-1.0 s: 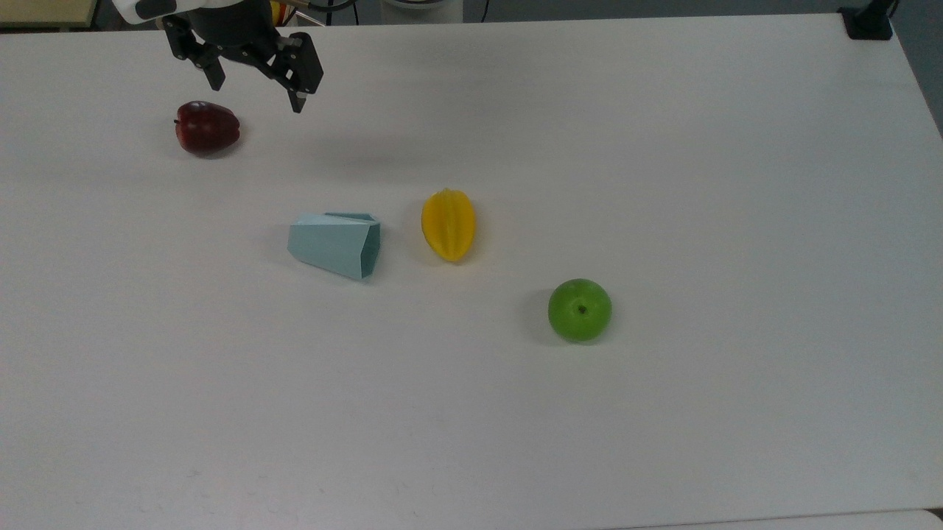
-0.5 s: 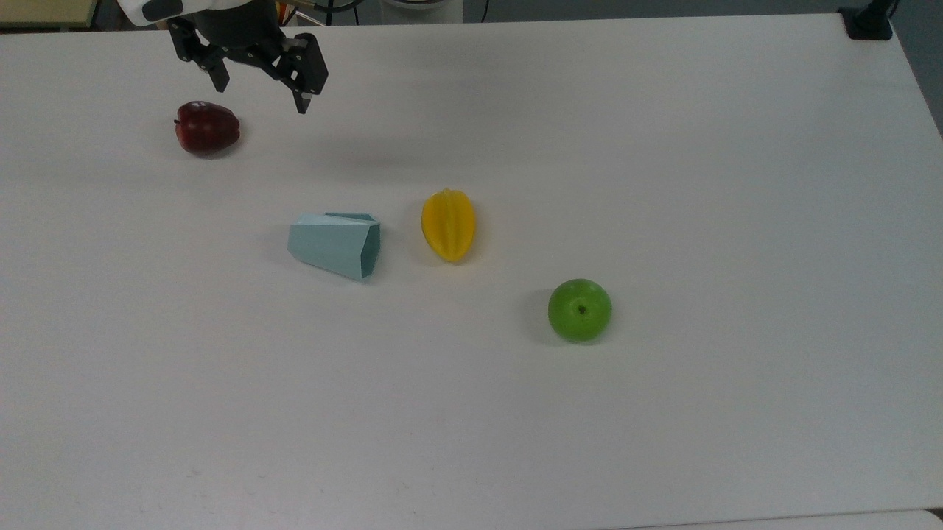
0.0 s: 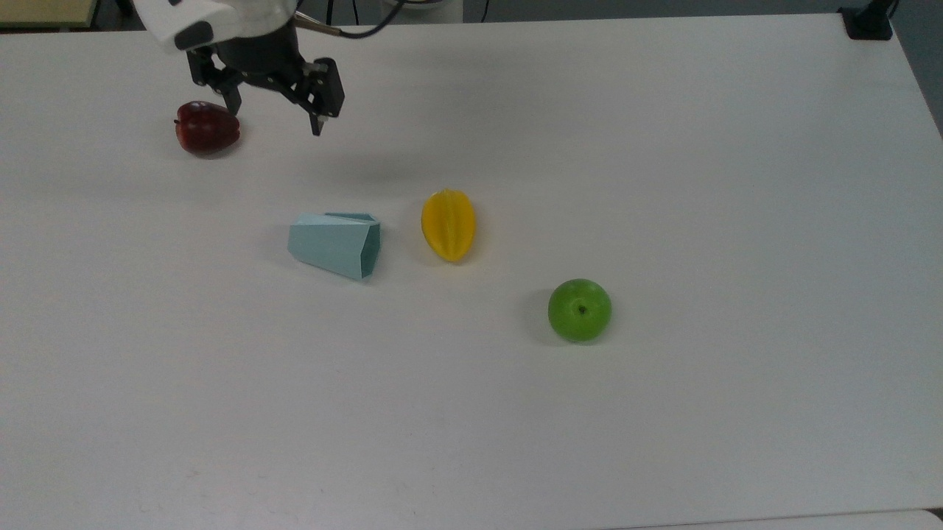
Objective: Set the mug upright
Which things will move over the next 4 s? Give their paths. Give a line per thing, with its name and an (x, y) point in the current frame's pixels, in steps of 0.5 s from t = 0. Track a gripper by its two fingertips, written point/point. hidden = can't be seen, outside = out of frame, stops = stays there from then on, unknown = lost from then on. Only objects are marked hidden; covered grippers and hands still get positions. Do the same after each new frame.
light blue mug: (336, 244) (336, 244) (332, 244) (317, 241) (310, 238) (344, 223) (364, 234) (357, 238) (357, 239)
gripper: (241, 110)/(314, 128) (299, 181)/(367, 202) (320, 208)/(379, 229) (326, 220)/(347, 228) (315, 218)/(327, 223) (324, 200)/(326, 201) (334, 217)/(336, 217) (309, 216)/(352, 224) (249, 145)/(322, 161)

